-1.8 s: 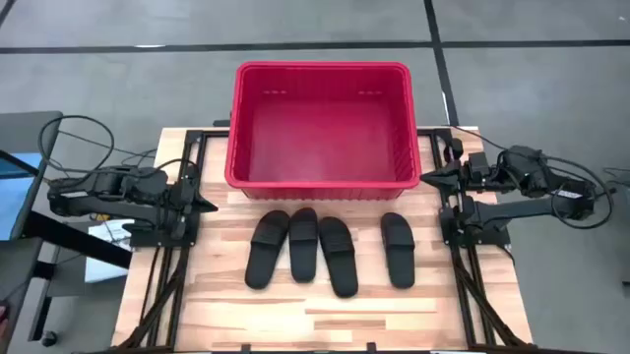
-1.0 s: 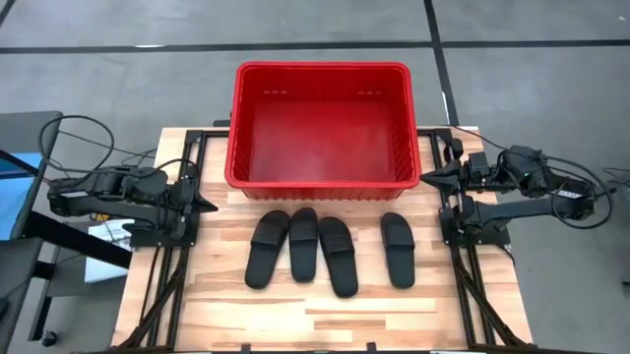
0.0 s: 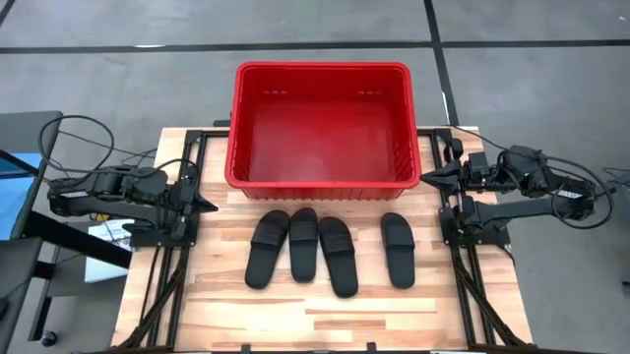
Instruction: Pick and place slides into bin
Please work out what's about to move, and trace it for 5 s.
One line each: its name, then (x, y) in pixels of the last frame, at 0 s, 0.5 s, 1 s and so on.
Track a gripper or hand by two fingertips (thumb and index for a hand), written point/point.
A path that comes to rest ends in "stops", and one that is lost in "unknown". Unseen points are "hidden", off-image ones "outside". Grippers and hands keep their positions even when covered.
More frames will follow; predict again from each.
robot's left gripper: (218, 209)/(218, 209) (218, 208)/(218, 208) (221, 206)/(221, 206) (227, 183)/(227, 183) (229, 171)/(229, 171) (231, 171)/(231, 171) (231, 169)/(231, 169) (230, 168)/(230, 168) (231, 173)/(231, 174) stops
robot's right gripper: (418, 178)/(418, 178) (418, 178)/(418, 178) (418, 176)/(418, 176) (423, 156)/(423, 156) (407, 165)/(407, 165) (395, 189)/(395, 189) (409, 229)/(409, 229) (413, 249)/(413, 249) (408, 255)/(413, 250) (400, 252)/(412, 241) (400, 248)/(409, 235)

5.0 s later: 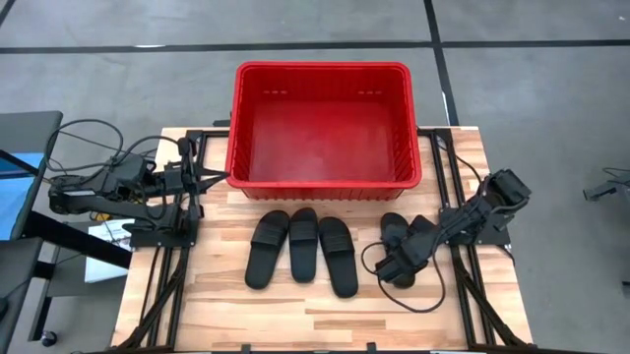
black slide sandal: (398, 250) (392, 256) (388, 261) (385, 254) (371, 224) (368, 183) (368, 148) (373, 121) (379, 109) (374, 111) (375, 114)
robot's right gripper: (400, 247)/(409, 235) (401, 241)/(402, 239) (399, 245)/(399, 245) (391, 236)/(391, 236) (376, 200)/(376, 200) (375, 160)/(375, 160) (376, 128)/(376, 128) (383, 103)/(383, 103) (390, 95)/(390, 95) (383, 99)/(383, 99) (385, 100)/(385, 100)

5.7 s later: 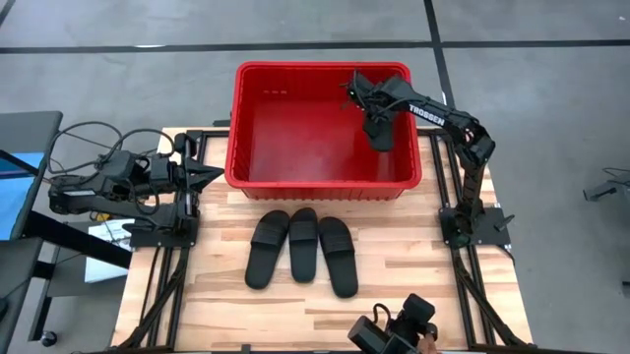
black slide sandal: (377, 118) (374, 121) (371, 124) (370, 123) (370, 122) (370, 124) (372, 130) stops
hand on the right: (418, 342)/(429, 334) (413, 341)/(423, 333) (407, 340)/(417, 333) (405, 337)/(415, 329) (405, 336)/(414, 328) (406, 336)/(415, 330) (408, 338)/(418, 333) (408, 334)/(419, 328) (409, 329)/(419, 325) stops
robot's right gripper: (387, 108)/(387, 108) (381, 109)/(381, 109) (380, 111)/(380, 111) (378, 111)/(378, 111) (379, 110)/(379, 110) (378, 113)/(378, 113) (381, 119)/(381, 119) stops

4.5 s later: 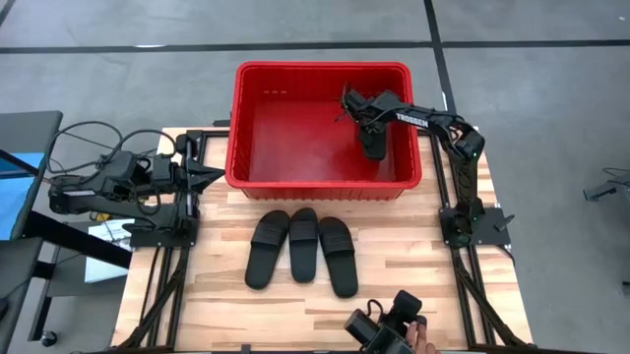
robot's left gripper: (226, 172)/(226, 172) (226, 172)/(226, 172) (227, 173)/(227, 173) (226, 172)/(226, 172) (226, 172)/(226, 172) (226, 172)/(226, 172) (225, 171)/(225, 171) (225, 171)/(225, 171) (225, 171)/(225, 171) (229, 175)/(229, 175) (232, 203)/(232, 203)
robot's right gripper: (380, 120)/(381, 118) (378, 122)/(383, 116) (381, 127)/(385, 119) (379, 129)/(382, 121) (379, 118)/(382, 110) (382, 93)/(389, 87) (384, 93)/(390, 87) (389, 132)/(389, 123) (397, 157)/(397, 148) (394, 182)/(392, 174) (390, 203)/(387, 195)

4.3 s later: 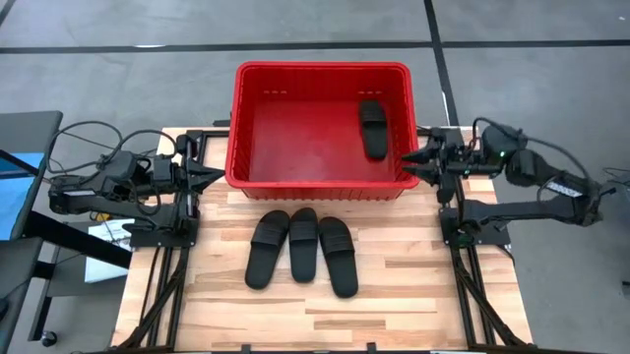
robot's left gripper: (226, 172)/(226, 172) (232, 189)/(232, 189) (233, 217)/(233, 217) (259, 231)/(259, 231) (288, 233)/(288, 235) (289, 242)/(286, 254) (297, 236)/(298, 250) (303, 244)/(304, 256) (301, 236)/(302, 247) (302, 233)/(303, 245) (303, 229)/(303, 241)
robot's right gripper: (400, 168)/(398, 160) (390, 199)/(387, 190) (390, 207)/(386, 199) (390, 210)/(387, 202) (398, 213)/(395, 205) (401, 215)/(397, 208) (403, 218)/(400, 211) (406, 218)/(403, 211) stops

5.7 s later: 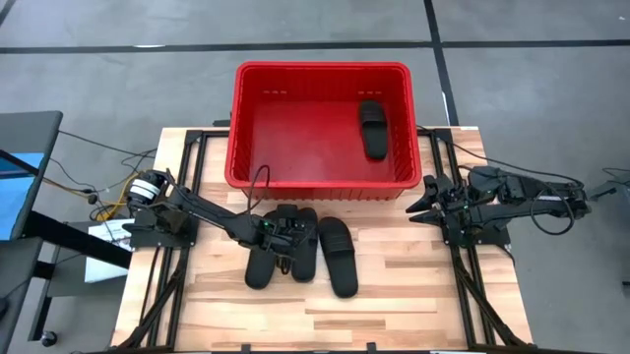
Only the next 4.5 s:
black slide sandal: (303, 245) (304, 245) (306, 246) (304, 257) (306, 262) (316, 238) (327, 181) (329, 127) (340, 117) (342, 111)
robot's left gripper: (302, 227)/(302, 238) (305, 232)/(304, 239) (307, 236)/(307, 236) (307, 241)/(307, 241) (309, 246)/(309, 246) (321, 219)/(321, 219) (328, 155)/(328, 155) (326, 101)/(326, 101) (339, 101)/(339, 101) (342, 93)/(342, 93)
robot's right gripper: (408, 219)/(405, 212) (408, 219)/(405, 212) (408, 219)/(405, 212) (408, 219)/(405, 212) (408, 220)/(405, 212) (408, 220)/(406, 213) (408, 220)/(406, 213) (406, 214)/(404, 206) (404, 203)/(404, 196) (403, 196)/(404, 189)

